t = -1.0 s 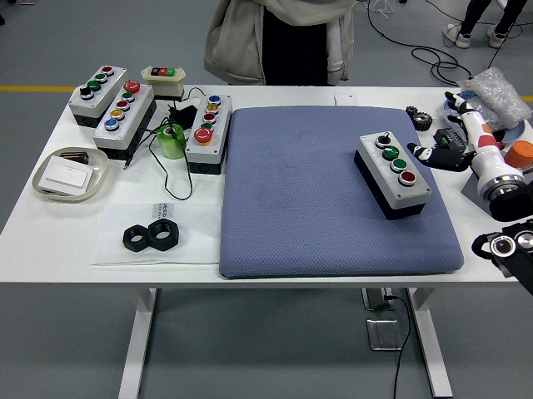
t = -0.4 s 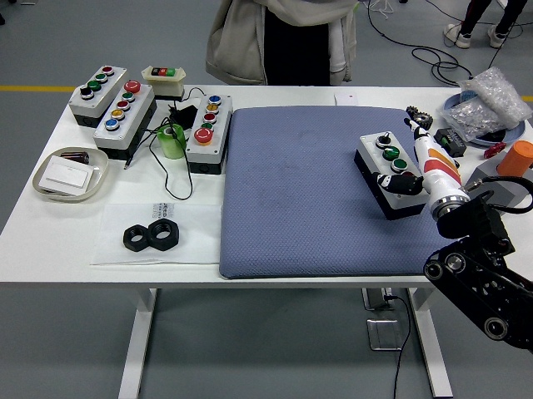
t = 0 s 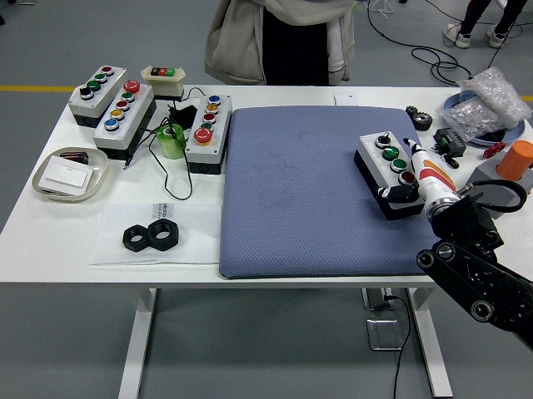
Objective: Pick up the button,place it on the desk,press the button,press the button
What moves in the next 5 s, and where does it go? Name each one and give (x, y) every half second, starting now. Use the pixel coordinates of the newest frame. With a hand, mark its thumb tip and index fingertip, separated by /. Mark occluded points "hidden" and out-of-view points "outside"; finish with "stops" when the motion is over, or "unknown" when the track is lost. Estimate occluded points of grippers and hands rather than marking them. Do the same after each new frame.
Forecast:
grey four-button control box: (392, 175) (396, 173) (399, 173) (363, 186) (326, 198) (339, 194) (348, 192) stops
five-fingered robot hand: (380, 192)/(406, 140) (387, 190)/(416, 145) (400, 194)/(415, 149) (371, 207)/(374, 159) (345, 218)/(331, 170) (359, 214)/(343, 164) (367, 214)/(348, 154) (371, 189)/(362, 119) (394, 172)/(389, 115) (395, 184)/(384, 162) (393, 192)/(379, 176)

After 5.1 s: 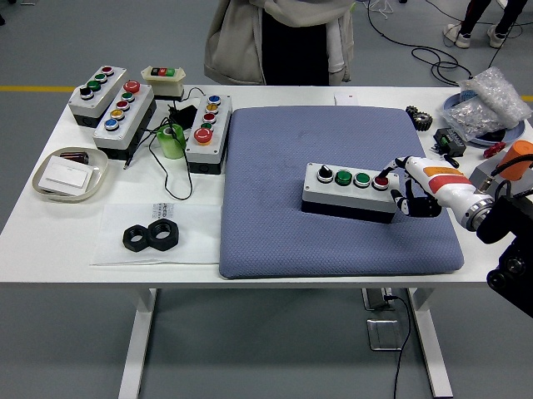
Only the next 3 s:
five-fingered robot hand: (393, 193)/(379, 177) (393, 196)/(378, 179) (382, 190)/(368, 174) (374, 191)/(361, 174) (373, 199)/(361, 181) (394, 156)/(384, 134) (456, 101)/(460, 82)

